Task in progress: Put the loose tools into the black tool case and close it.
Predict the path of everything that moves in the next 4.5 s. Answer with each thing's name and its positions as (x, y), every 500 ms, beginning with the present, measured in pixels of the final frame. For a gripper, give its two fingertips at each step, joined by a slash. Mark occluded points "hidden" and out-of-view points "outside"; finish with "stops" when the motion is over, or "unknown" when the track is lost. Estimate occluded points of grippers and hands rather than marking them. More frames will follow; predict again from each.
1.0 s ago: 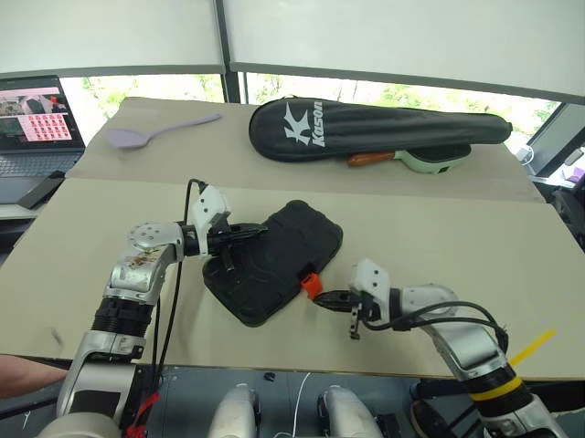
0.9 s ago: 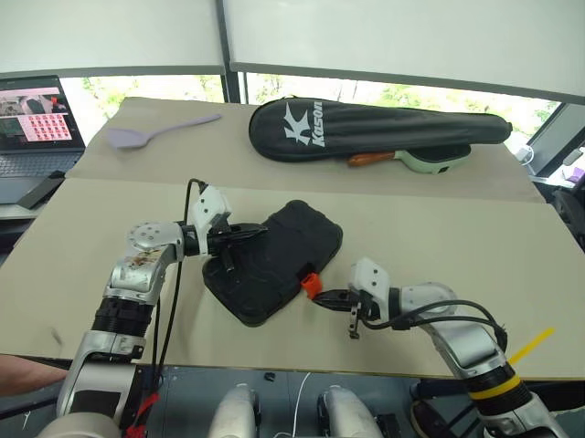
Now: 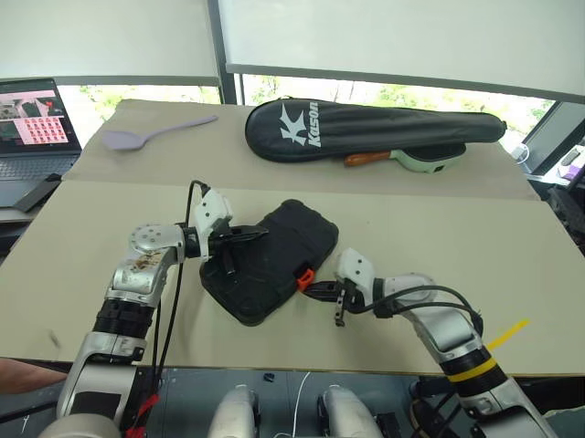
black tool case with orange latch: (269, 262) (269, 262) (267, 262) (266, 262) (264, 261) (262, 260) (260, 260) (257, 261) (253, 262) (251, 265)
left gripper: (269, 232)/(266, 230) (270, 236)/(267, 234) (270, 239)/(267, 237) (271, 241)/(267, 239) (271, 242)/(267, 240) (272, 243)/(268, 242) (273, 245)/(270, 243) (271, 245)/(267, 244) (267, 247)/(263, 245) (249, 263)/(239, 241)
right gripper: (303, 293)/(304, 290) (305, 287)/(306, 283) (302, 286)/(304, 283) (303, 288)/(305, 285) (303, 283)/(305, 281) (302, 283)/(304, 280) (302, 282)/(303, 279) (296, 280)/(298, 277) (291, 281)/(292, 278) (320, 287)/(324, 274)

